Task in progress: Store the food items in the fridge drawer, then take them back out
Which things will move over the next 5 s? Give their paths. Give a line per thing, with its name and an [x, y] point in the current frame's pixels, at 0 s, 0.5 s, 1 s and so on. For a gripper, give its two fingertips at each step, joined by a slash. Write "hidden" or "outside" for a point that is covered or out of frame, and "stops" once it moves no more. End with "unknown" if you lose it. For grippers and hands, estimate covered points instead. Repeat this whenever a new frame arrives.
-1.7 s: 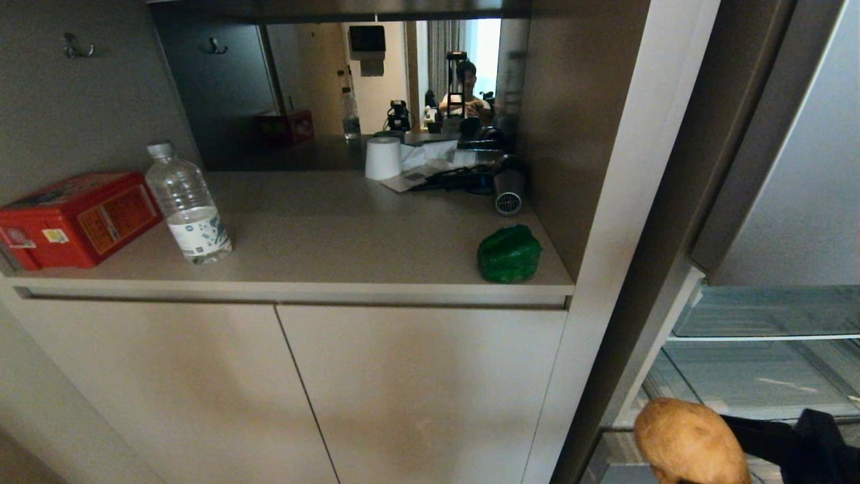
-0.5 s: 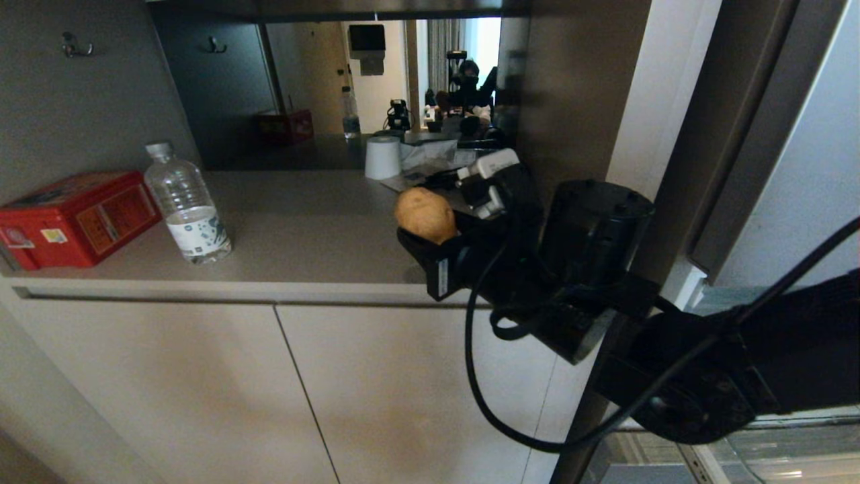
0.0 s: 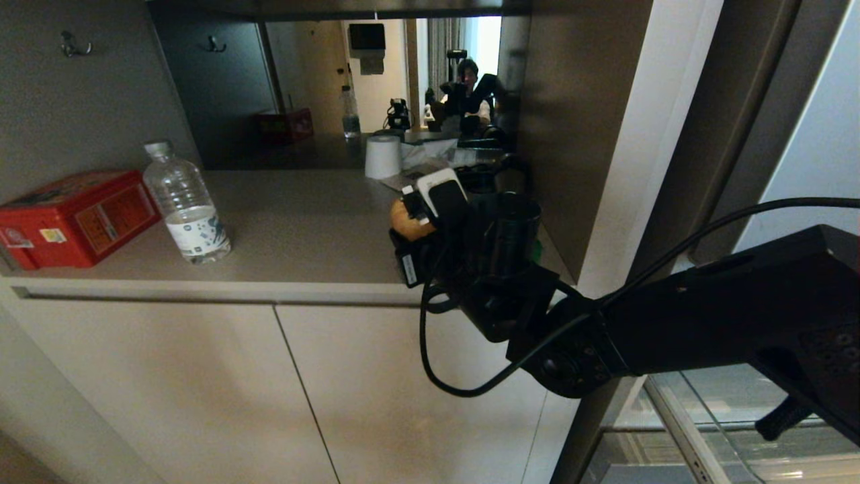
brown potato: [414, 219] [416, 227] [417, 232] [418, 238] [418, 238] [418, 238] [418, 238] [418, 238] [317, 254] [206, 273] [132, 294]
clear plastic fridge drawer: [786, 428] [786, 428] [786, 428] [786, 428] [786, 428] [786, 428] [786, 428] [786, 428] [704, 397] [614, 364] [561, 350]
small silver fridge door: hidden hidden hidden hidden hidden hidden hidden hidden hidden [793, 328] [753, 319]
robot's right gripper: [395, 227]/[431, 212] [401, 234]/[434, 220] [396, 246]/[435, 228] [389, 248]/[441, 225] [389, 223]/[450, 198] [444, 241]/[472, 225] [603, 399]/[605, 397] [701, 471]/[701, 470] [717, 461]/[718, 460] [724, 446]/[725, 445] [737, 411]/[738, 410]

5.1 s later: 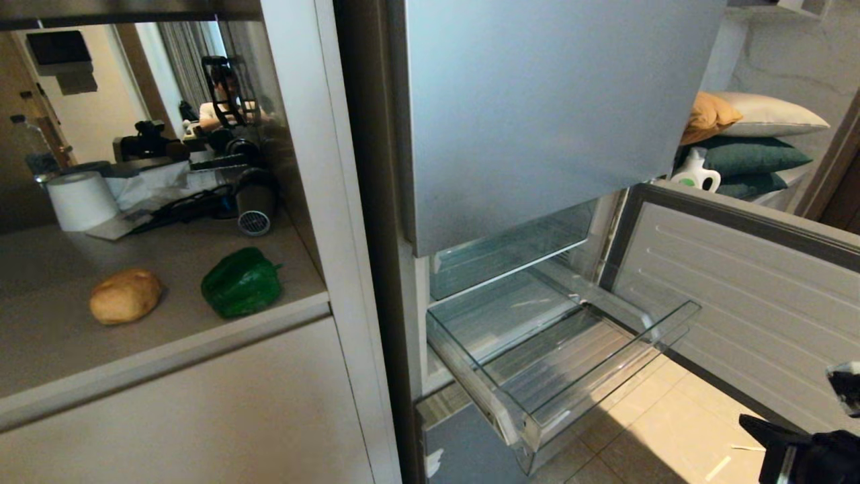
clear plastic fridge drawer: [556, 348] [556, 348] [556, 348] [548, 342] [534, 330] [518, 315] [506, 306] stops
robot's right gripper: [742, 414]/[744, 415] [719, 416]/[721, 417] [674, 388]/[676, 388] [637, 357]/[638, 357] [610, 329]/[611, 330] [584, 302]/[584, 303] [560, 291]/[561, 291] [553, 279]/[553, 279] [556, 292]/[557, 292] [618, 303]/[619, 303] [800, 323]/[802, 323]

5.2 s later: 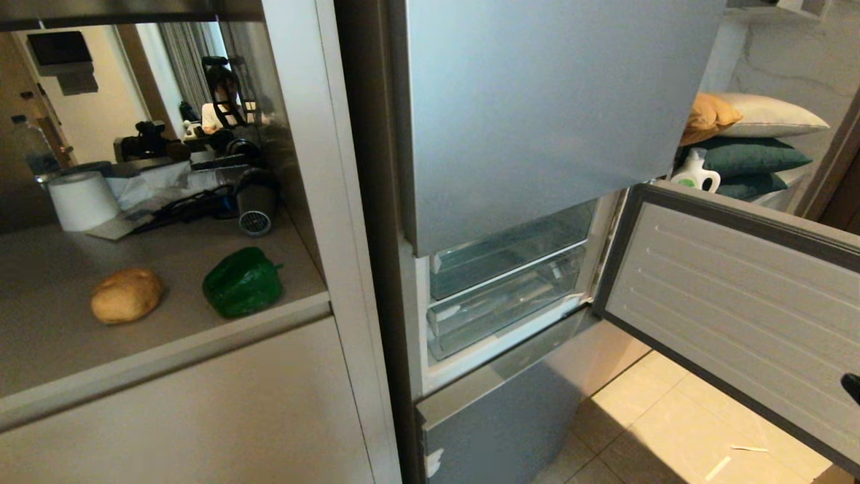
brown potato: [125, 296] [125, 296] [125, 296] [125, 296] [125, 296] [125, 296] [111, 301] [62, 319] hidden hidden hidden
clear plastic fridge drawer: [501, 302] [501, 302] [501, 302] [501, 302] [501, 302] [501, 302] [493, 302] [463, 301] [421, 302] [399, 302] [399, 302]
small silver fridge door: [748, 317] [748, 317] [748, 317] [748, 317] [748, 317] [748, 317] [744, 314] [724, 303] [687, 288] [666, 280] [666, 280]
robot's right gripper: [854, 376]/[856, 376] outside outside outside outside outside outside outside outside outside outside

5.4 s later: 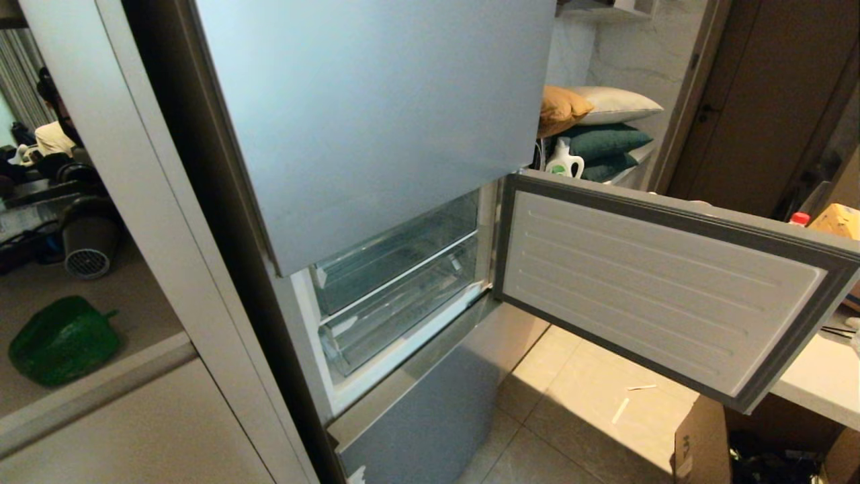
small silver fridge door: [666, 280] [666, 280] [666, 280] [666, 280] [666, 280] [666, 280] [666, 283] [662, 296] [649, 317] [634, 337] [592, 347]
robot's right gripper: outside outside outside outside outside [854, 274]/[856, 274] [847, 274]/[848, 275] [832, 297]/[833, 298] [816, 327]/[818, 328] [767, 351]/[768, 351] [706, 380]/[707, 379]

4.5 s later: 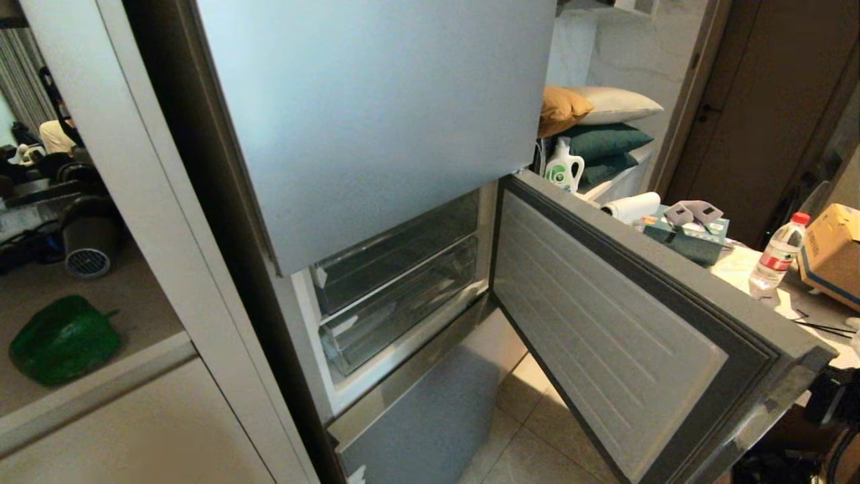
small silver fridge door: [637, 336] [595, 346] [553, 354] [500, 349] [437, 331] [419, 311] [413, 304] stops
robot's right gripper: [770, 348]/[771, 348] [711, 379]/[712, 378] [614, 327]/[615, 327] [523, 286]/[524, 285] [461, 274]/[462, 274] [457, 271]/[458, 271] [520, 285]/[522, 285] [833, 321]/[836, 321] outside outside outside

